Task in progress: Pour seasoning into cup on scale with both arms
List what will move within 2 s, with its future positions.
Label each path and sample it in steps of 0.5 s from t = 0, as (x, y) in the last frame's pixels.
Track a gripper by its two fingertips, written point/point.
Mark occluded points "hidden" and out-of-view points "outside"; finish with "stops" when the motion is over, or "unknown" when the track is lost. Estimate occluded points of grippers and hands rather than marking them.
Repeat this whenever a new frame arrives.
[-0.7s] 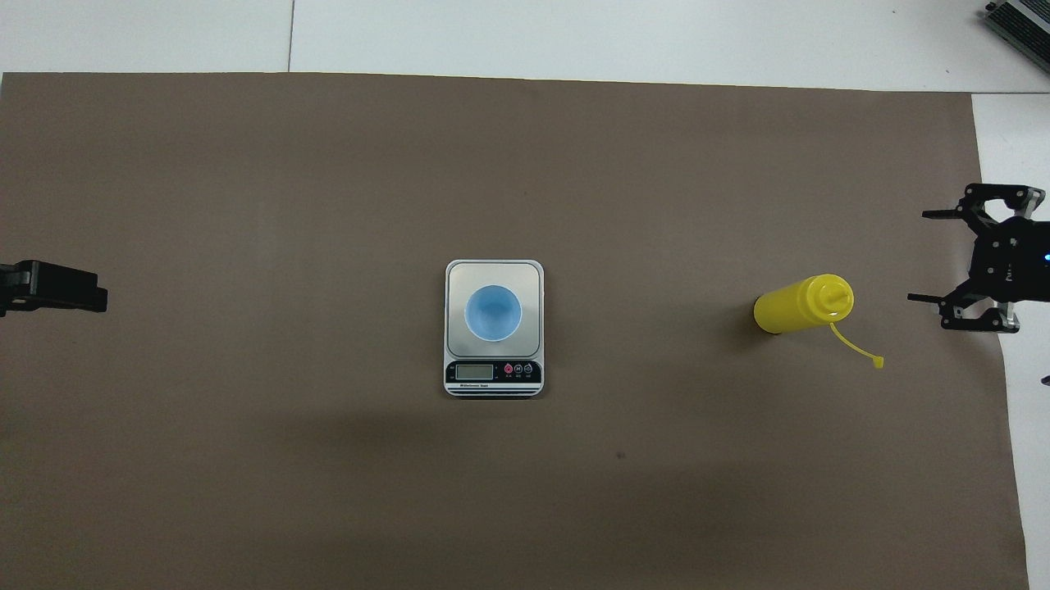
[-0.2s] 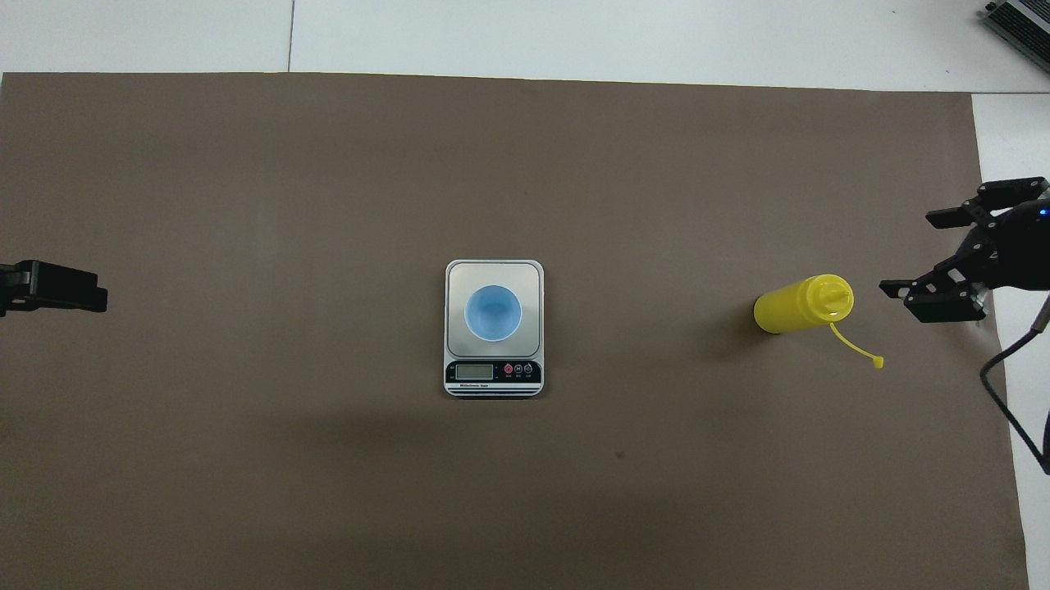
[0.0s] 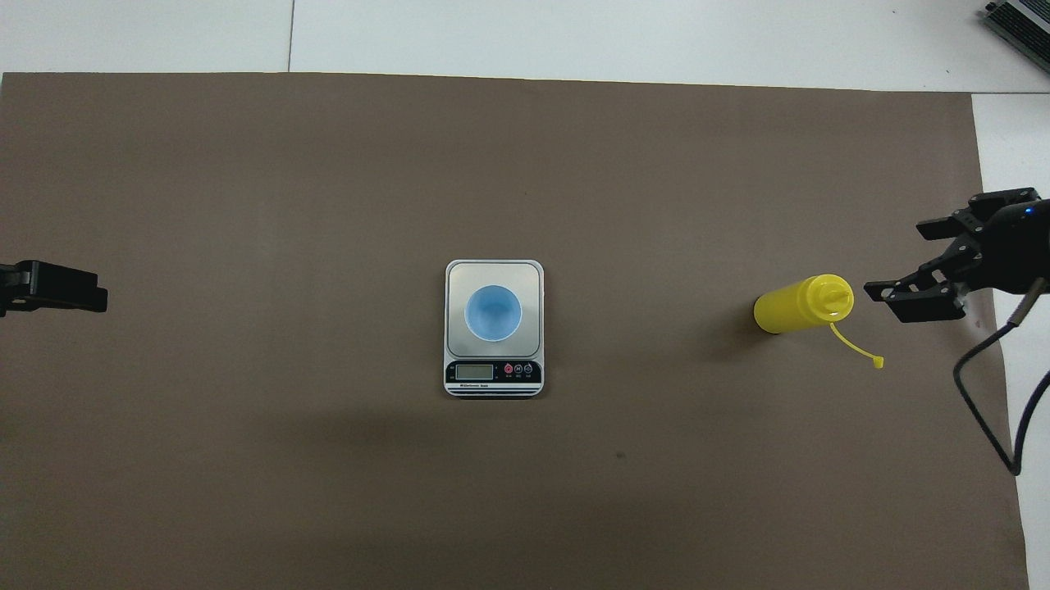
robot's right gripper: (925, 228)/(878, 287) (915, 248)/(845, 286) (961, 252)/(872, 263) (976, 255)/(885, 248) (970, 268)/(880, 257)

